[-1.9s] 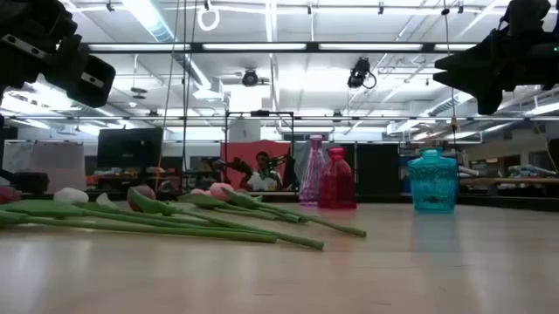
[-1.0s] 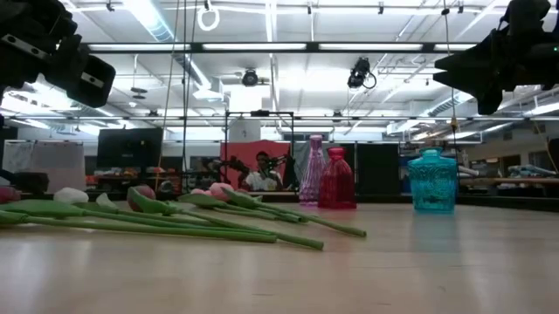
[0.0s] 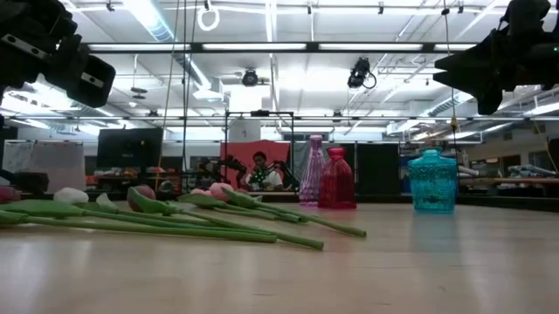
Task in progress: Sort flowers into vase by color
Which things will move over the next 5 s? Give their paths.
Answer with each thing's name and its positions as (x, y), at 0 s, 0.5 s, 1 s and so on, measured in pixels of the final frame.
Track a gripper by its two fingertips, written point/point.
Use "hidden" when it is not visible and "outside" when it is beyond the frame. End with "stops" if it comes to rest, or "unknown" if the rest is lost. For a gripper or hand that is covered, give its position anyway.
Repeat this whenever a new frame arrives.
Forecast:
pink tulip: (275, 210) (275, 210) (275, 210) (275, 210) (275, 210) (275, 210) (275, 210) (263, 198) (243, 178) (222, 157) (233, 131)
pink tulip: (240, 205) (240, 205) (240, 205) (240, 205) (240, 205) (240, 205) (240, 205) (237, 205) (230, 205) (224, 204) (222, 204)
white tulip: (264, 207) (264, 207) (264, 207) (264, 207) (264, 207) (264, 207) (264, 207) (267, 206) (272, 205) (277, 204) (279, 204)
dark red tulip: (258, 206) (258, 206) (258, 206) (258, 206) (258, 206) (258, 206) (258, 206) (261, 206) (266, 205) (271, 205) (273, 205)
robot's left gripper: (73, 40)/(20, 9) outside outside (156, 46)/(147, 26) (203, 101)/(207, 80) (243, 150)/(262, 132) (248, 185)/(274, 173) (245, 207)/(272, 196) (254, 212)/(257, 211) (233, 163)/(235, 163) (245, 108)/(246, 107)
robot's right gripper: (435, 67)/(434, 78) (435, 67)/(434, 78) (436, 56)/(434, 68) (435, 50)/(432, 64) (415, 74)/(415, 84) (406, 78)/(406, 85) (406, 79)/(405, 83) (403, 78)/(402, 81) (395, 83)/(394, 85) (394, 83)/(393, 86) (387, 68)/(386, 74)

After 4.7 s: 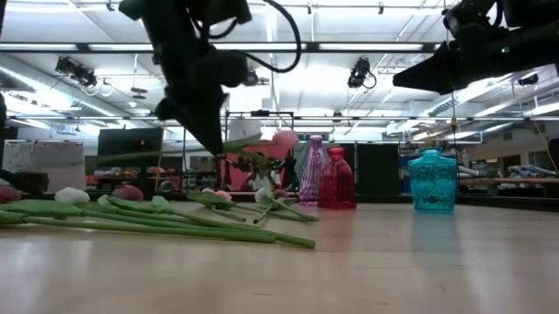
pink tulip: (214, 149) (245, 118) (276, 88) (307, 57) (311, 52) (315, 70) (315, 93) (308, 108) (304, 110) stops
robot's left gripper: (215, 152)/(217, 151) (277, 79)/(278, 78) (310, 44)/(310, 44) (312, 46)/(312, 45) (315, 43)/(315, 43) (317, 57)/(317, 57) (320, 89)/(322, 85) (303, 107)/(307, 101) (286, 102)/(290, 97) (228, 162)/(240, 154) (227, 196)/(245, 185)
robot's right gripper: (393, 79)/(393, 82) (383, 80)/(381, 86) (377, 94)/(377, 99) (375, 89)/(377, 94) (373, 78)/(375, 83) (373, 79)/(375, 83) (373, 79)/(375, 84) (374, 81)/(376, 86) (374, 82)/(376, 86) (374, 85)/(375, 90) (370, 92)/(369, 97)

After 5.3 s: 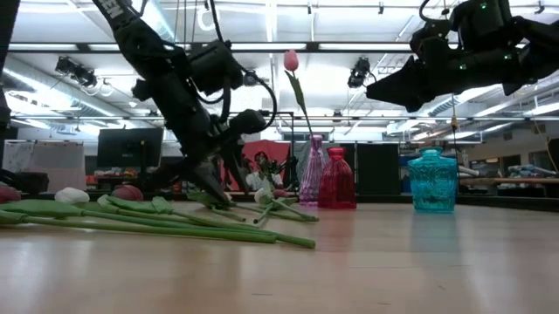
pink tulip: (222, 204) (222, 204) (218, 203) (220, 204) (222, 205) (224, 205) (218, 197) (206, 201) (206, 201) (202, 196) (179, 169)
pink tulip: (249, 206) (249, 206) (245, 205) (251, 205) (257, 205) (253, 205) (229, 202) (227, 202) stops
white tulip: (279, 204) (279, 204) (273, 204) (279, 204) (285, 203) (283, 203) (271, 205) (271, 205) (271, 205) (270, 205) (265, 206)
dark red tulip: (273, 205) (274, 205) (270, 205) (273, 205) (277, 205) (273, 206) (259, 205) (259, 205) (259, 205) (259, 205) (254, 207)
dark red tulip: (199, 218) (199, 218) (199, 218) (199, 218) (199, 218) (199, 218) (199, 218) (199, 218) (199, 218) (191, 217) (150, 214)
white tulip: (140, 211) (140, 211) (140, 211) (140, 211) (140, 211) (140, 211) (140, 211) (140, 211) (140, 211) (135, 211) (111, 212)
dark red tulip: (118, 215) (118, 215) (118, 215) (118, 215) (118, 215) (118, 215) (118, 215) (118, 215) (118, 215) (115, 216) (103, 218)
robot's left gripper: (229, 206)/(247, 195) (230, 214)/(242, 207) (231, 208)/(232, 207) (233, 204)/(251, 195) (231, 215)/(253, 203) (238, 211)/(239, 210) (217, 186)/(217, 186) (184, 181)/(200, 179) (198, 200)/(218, 197) (201, 208)/(208, 208) (205, 172)/(207, 172)

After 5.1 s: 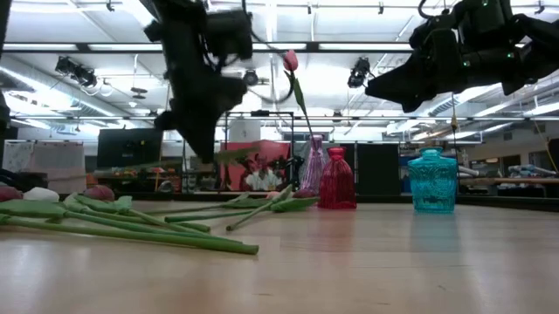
pink tulip: (175, 163) (273, 83) (318, 39) (322, 45) (321, 68) (321, 91) (320, 103) stops
pink tulip: (223, 204) (223, 204) (223, 204) (223, 204) (223, 204) (223, 204) (223, 204) (223, 204) (223, 204) (223, 205) (235, 171)
dark red tulip: (141, 214) (141, 214) (141, 214) (141, 214) (141, 214) (141, 214) (141, 214) (141, 214) (141, 214) (141, 214) (151, 179)
robot's left gripper: (205, 160)/(207, 159) (300, 80)/(301, 79) (323, 37)/(324, 37) (323, 25)/(324, 25) (327, 55)/(328, 55) (320, 94)/(325, 92) (302, 110)/(312, 108) (222, 176)/(235, 177) (213, 202)/(222, 202) (214, 210)/(217, 210) (229, 176)/(229, 176)
robot's right gripper: (367, 85)/(365, 92) (379, 83)/(379, 89) (393, 74)/(392, 80) stops

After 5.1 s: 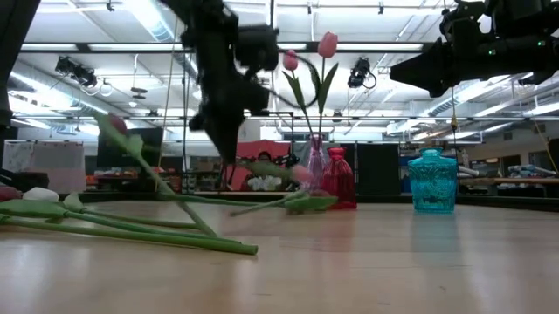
pink tulip: (238, 163) (273, 107) (333, 89) (359, 149) (351, 201) (351, 201) (351, 201) (340, 199) (330, 140) (306, 87) (297, 48)
white tulip: (273, 201) (287, 212) stops
dark red tulip: (262, 201) (281, 215) stops
dark red tulip: (153, 171) (162, 154) (179, 188) (186, 208) stops
robot's left gripper: (229, 160)/(229, 160) (249, 109)/(249, 109) (302, 82)/(302, 82) (316, 100)/(316, 100) (330, 140)/(335, 138) (324, 177)/(325, 181) (319, 196)/(319, 201) (319, 194)/(319, 194) (313, 143)/(313, 143) (302, 93)/(302, 93) (299, 42)/(300, 42)

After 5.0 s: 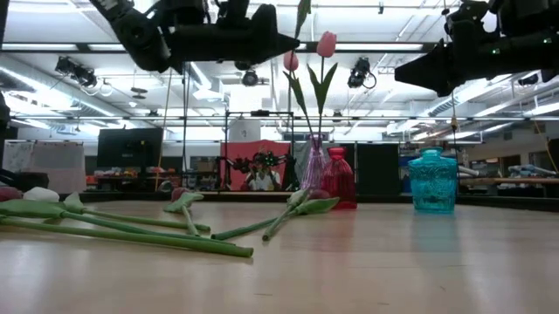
pink tulip: (297, 48) (318, 44) (325, 58) (322, 96) (321, 99) stops
white tulip: (287, 212) (287, 212) (287, 212) (287, 212) (287, 212) (287, 212) (287, 212) (287, 212) (287, 212) (291, 201) (296, 183)
dark red tulip: (186, 208) (186, 208) (186, 208) (186, 208) (186, 208) (186, 208) (186, 208) (186, 208) (186, 208) (167, 208) (135, 210)
white tulip: (107, 212) (107, 212) (107, 212) (107, 212) (107, 212) (107, 212) (107, 212) (107, 212) (107, 212) (100, 211) (90, 209)
robot's left gripper: (299, 42)/(300, 42) (324, 38)/(324, 38) (325, 62)/(325, 62) (319, 103)/(320, 103) (316, 122)/(318, 122) (310, 121)/(313, 121) (303, 115)/(310, 114) (287, 156)/(297, 148) (277, 199)/(292, 192) (287, 214)/(302, 208) (290, 209)/(292, 208)
robot's right gripper: (395, 73)/(395, 78) (394, 75)/(394, 80) (393, 74)/(393, 79) (394, 71)/(393, 76) (394, 72)/(393, 78) (393, 73)/(393, 79) (393, 73)/(393, 79) (393, 74)/(392, 80) (388, 79)/(388, 84) stops

